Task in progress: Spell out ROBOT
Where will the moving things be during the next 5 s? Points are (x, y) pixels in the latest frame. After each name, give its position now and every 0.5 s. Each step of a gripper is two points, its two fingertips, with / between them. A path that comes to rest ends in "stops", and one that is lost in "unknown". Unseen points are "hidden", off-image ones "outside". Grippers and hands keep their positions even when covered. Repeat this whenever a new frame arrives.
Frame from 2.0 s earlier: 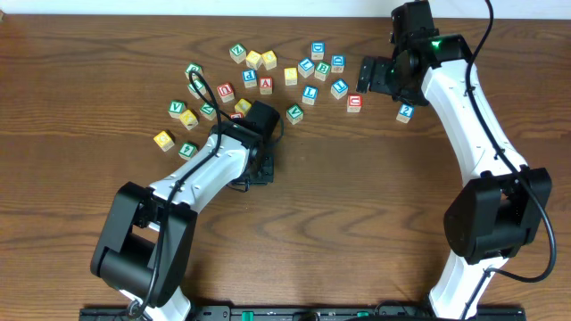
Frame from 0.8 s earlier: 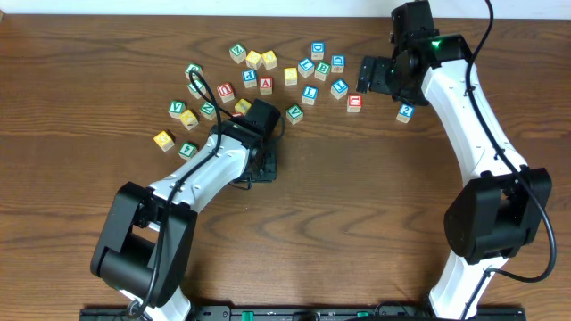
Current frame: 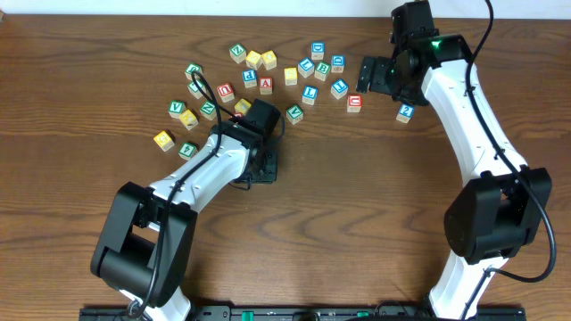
robot's left gripper: (252, 173)/(266, 174) (253, 173)/(267, 175) (251, 175)/(267, 177) (251, 168)/(268, 170) (210, 117)/(233, 115) (188, 107)/(212, 103) (188, 107)/(212, 104) (188, 107)/(212, 104) (185, 106)/(209, 103) (190, 95)/(213, 92) (189, 92)/(213, 90)
robot's right gripper: (362, 83)/(404, 93) (362, 83)/(404, 93) (362, 83)/(404, 93) (362, 83)/(404, 93) (362, 83)/(404, 93) (362, 83)/(404, 93) (362, 83)/(404, 93) (360, 83)/(402, 91) (365, 62)/(410, 70) (352, 67)/(397, 72) (351, 68)/(397, 72)

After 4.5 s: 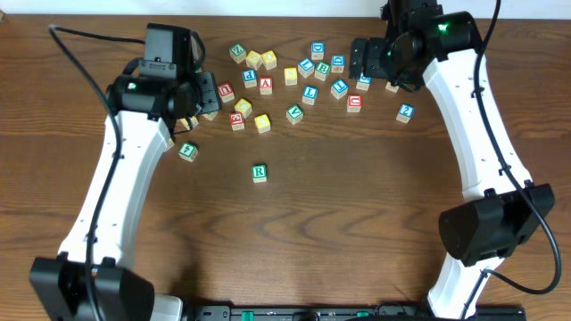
robot's left gripper: (190, 95)/(213, 92) (189, 92)/(213, 90) (192, 92)/(215, 89) (242, 111)/(263, 108) (247, 113)/(266, 109) (255, 123)/(273, 119) (258, 122)/(271, 119) (259, 122)/(269, 120) (256, 126)/(267, 125) (256, 125)/(267, 125) (281, 146)/(292, 146)

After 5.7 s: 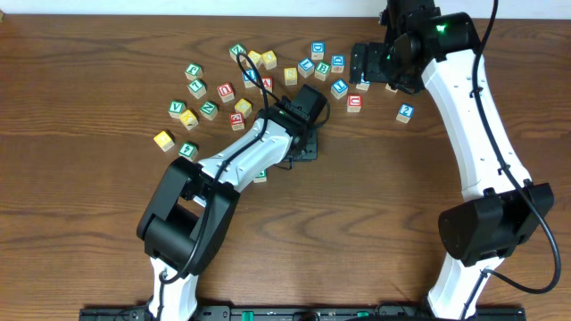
robot's left gripper: (294, 149)/(304, 149) (298, 149)/(309, 150) (293, 150)/(314, 151) (262, 134)/(286, 134) (243, 157)/(267, 156) (252, 166)/(277, 165) (251, 171)/(278, 171) (252, 174)/(278, 174) (254, 173)/(277, 173) (255, 174)/(276, 174) (258, 176)/(272, 176)
robot's right gripper: (352, 72)/(398, 77) (352, 72)/(398, 77) (355, 71)/(400, 76) (388, 71)/(435, 81) stops

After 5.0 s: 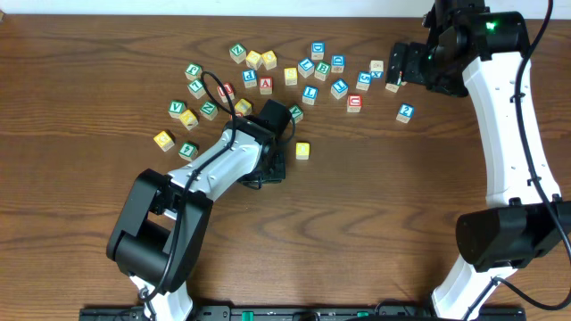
robot's left gripper: (258, 176)/(272, 176) (260, 177)/(272, 178) (265, 170)/(276, 170) (274, 147)/(285, 148) (279, 152)/(290, 154) (279, 152)/(290, 153) (279, 152)/(290, 153) (272, 150)/(297, 154) (274, 149)/(296, 152) (250, 117)/(282, 121) (226, 119)/(244, 119)
robot's right gripper: (389, 75)/(436, 84) (389, 75)/(436, 84) (389, 75)/(436, 84) (389, 75)/(436, 85) (389, 75)/(436, 85) (389, 75)/(436, 85) (389, 75)/(436, 85) (389, 76)/(436, 85) (389, 76)/(436, 85) (373, 79)/(420, 85) (338, 105)/(369, 106)

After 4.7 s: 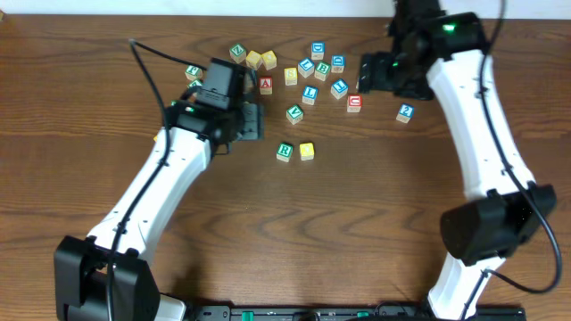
robot's left gripper: (229, 118)/(255, 120) (237, 128)/(249, 128) (241, 138)/(252, 138) (240, 143)/(251, 143) (246, 146)/(257, 146) (248, 149)/(259, 149) (257, 151)/(267, 152) (260, 146)/(269, 146) (259, 157)/(267, 157) (262, 155)/(269, 154) (269, 156)/(276, 155)
robot's right gripper: (358, 87)/(399, 92) (327, 118)/(349, 118) (327, 140)/(337, 139) (326, 143)/(336, 142) (320, 154)/(331, 153) (311, 162)/(323, 161) (311, 161)/(320, 161) (313, 144)/(324, 143) (314, 145)/(327, 144) (313, 150)/(326, 150) (309, 153)/(322, 153)

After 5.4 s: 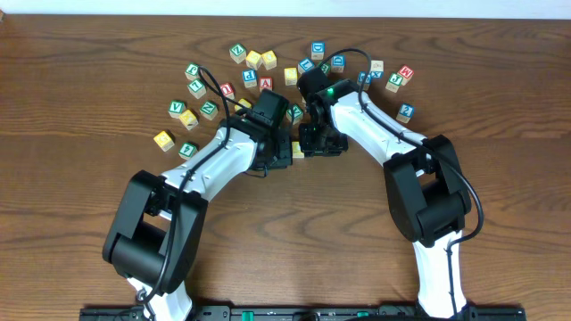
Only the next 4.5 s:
robot's left gripper: (276, 159)/(283, 158) (277, 158)/(284, 157) (274, 150)/(279, 149) (258, 132)/(262, 131) (261, 134)/(262, 134) (261, 140)/(262, 140) (268, 145)/(269, 145) (270, 148)/(272, 148) (273, 149)/(274, 149) (273, 151)/(274, 151)
robot's right gripper: (308, 154)/(321, 154) (305, 154)/(319, 154) (299, 153)/(314, 153) (300, 151)/(315, 150) (303, 146)/(318, 146) (307, 146)/(313, 146) (308, 145)/(310, 145) stops

